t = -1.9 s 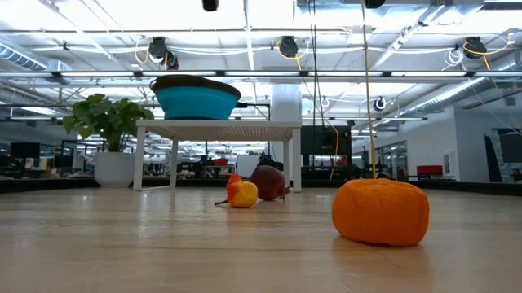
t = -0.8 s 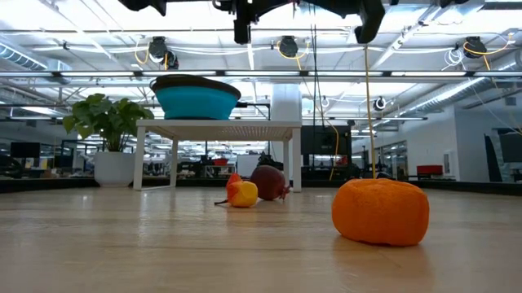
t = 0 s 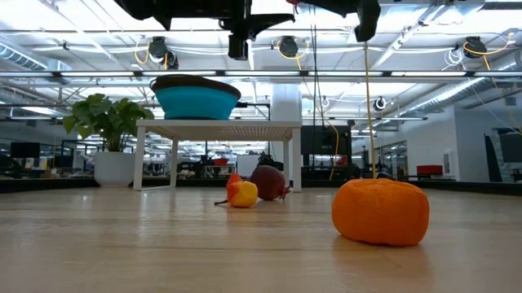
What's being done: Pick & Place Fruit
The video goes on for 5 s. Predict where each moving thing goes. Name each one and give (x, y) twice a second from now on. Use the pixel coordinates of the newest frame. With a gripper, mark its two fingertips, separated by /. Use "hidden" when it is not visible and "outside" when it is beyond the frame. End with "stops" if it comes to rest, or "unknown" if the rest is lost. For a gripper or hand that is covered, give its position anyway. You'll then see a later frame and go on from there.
small orange fruit piece: (292, 0) (290, 2) (290, 4) (289, 4) (290, 1) (290, 1) (290, 2) (290, 1) (290, 1) (278, 2) (259, 18)
robot's left gripper: (295, 15)/outside (295, 11)/outside (293, 19)/outside (294, 12)/outside (295, 2)/outside (295, 6)/outside (294, 3)/outside (293, 4)/outside (293, 3)/outside outside (260, 25)/(262, 11)
robot's right gripper: outside (293, 9)/(292, 3) (293, 9)/(292, 3) (292, 6)/outside (292, 4)/outside (292, 6)/(291, 0) (292, 6)/(291, 0) (292, 7)/(291, 1) (293, 12)/(292, 3) (303, 55)/(301, 48) (297, 52)/(296, 52)

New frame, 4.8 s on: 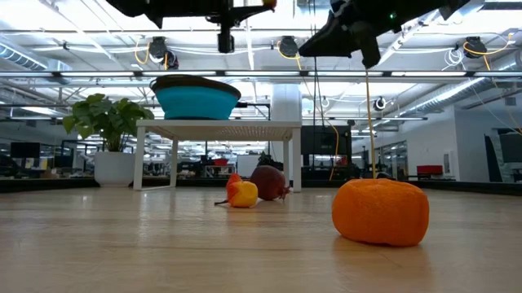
small orange fruit piece: (269, 2) (243, 40) (224, 60) hidden hidden hidden hidden hidden hidden hidden hidden
robot's left gripper: (273, 4)/outside (244, 47)/(247, 36) (218, 61)/(223, 57) (212, 91)/(217, 89) (209, 93)/(213, 91) (207, 85)/(215, 79) (214, 41)/(220, 31) (220, 16)/(224, 8) (242, 25)/(243, 25) (230, 46)/(230, 44) (179, 33)/(179, 32)
robot's right gripper: (300, 55)/(300, 54) (295, 49)/(295, 49) (295, 51)/(295, 51) (295, 53)/(295, 53) (295, 53)/(295, 53) (293, 47)/(293, 47) (312, 58)/(312, 58) (329, 49)/(329, 49) (355, 33)/(355, 33) (326, 35)/(326, 35) (277, 57)/(277, 57)

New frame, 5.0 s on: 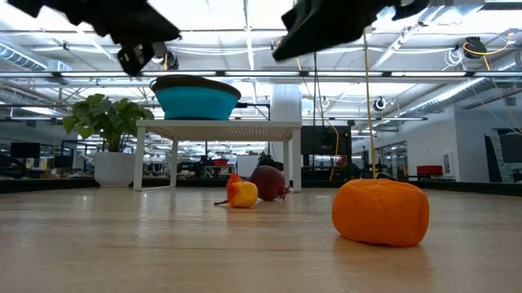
robot's left gripper: (179, 33)/(179, 32) (147, 34)/(146, 32) (143, 38)/(141, 36) (142, 39)/(141, 36) (138, 39)/(137, 36) (137, 40)/(136, 38) (137, 40)/(136, 38) (138, 40)/(136, 37) (138, 38)/(137, 36) (140, 33)/(139, 30) (145, 18)/(143, 15)
robot's right gripper: (277, 57)/(277, 57) (264, 111)/(264, 113) (257, 130)/(260, 139) (258, 155)/(263, 159) (261, 197)/(267, 194) (263, 198)/(269, 195) (270, 201)/(275, 197) (256, 173)/(261, 175) outside/(228, 24) outside outside

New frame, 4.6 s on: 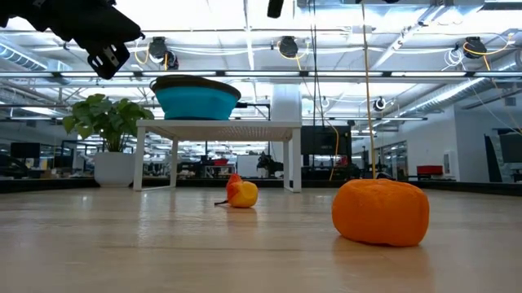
robot's left gripper: (140, 33)/(139, 30) (147, 11)/(145, 8) outside (184, 3)/outside (210, 11)/outside (240, 12)/outside (252, 13)/outside (255, 7)/outside (255, 11)/outside (255, 13)/outside (253, 6)/outside
robot's right gripper: outside outside outside outside outside outside outside outside/(229, 4) outside/(231, 13) (247, 9)/(248, 25) (295, 19)/(290, 32)

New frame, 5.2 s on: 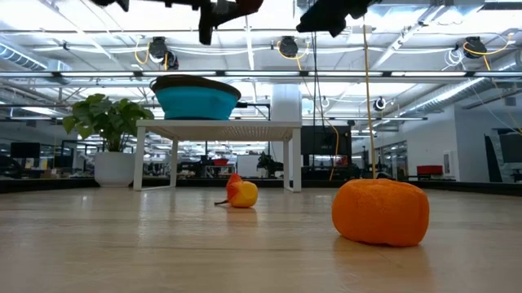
dark red pomegranate: (248, 1) (228, 35) (205, 63) (206, 69) hidden hidden hidden hidden hidden hidden hidden
robot's left gripper: (257, 6)/outside (233, 44)/(242, 33) (205, 71)/(215, 68) (209, 77)/(219, 74) (212, 86)/(222, 84) (209, 89)/(218, 87) (209, 89)/(219, 87) (213, 54)/(225, 50) (218, 18)/(224, 8) outside (229, 20)/(229, 19)
robot's right gripper: (301, 22)/(298, 30) (323, 15)/(323, 16) (348, 12)/(348, 12) (349, 14)/(349, 14) (349, 14)/(349, 14) (349, 14)/(349, 14) (349, 14)/(349, 14) (348, 12)/(348, 12) stops

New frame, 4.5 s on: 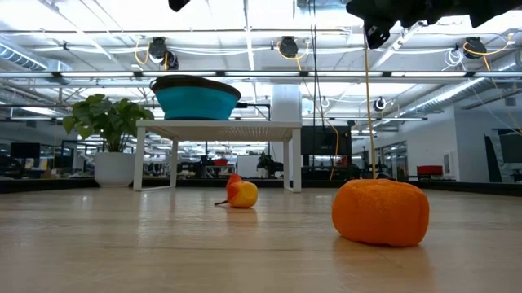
red-orange fruit wedge: (235, 186) (235, 186) (235, 186) (235, 186) (235, 186) (235, 186) (235, 186) (235, 186) (235, 186) (235, 186) (241, 153)
robot's left gripper: outside (229, 20)/(229, 19) (231, 106)/(231, 106) (236, 143)/(236, 143) (236, 141)/(245, 139) (231, 149)/(251, 146) (234, 156)/(255, 153) (229, 171)/(251, 172) (228, 188)/(250, 192) (230, 186)/(246, 189) (235, 184)/(243, 185)

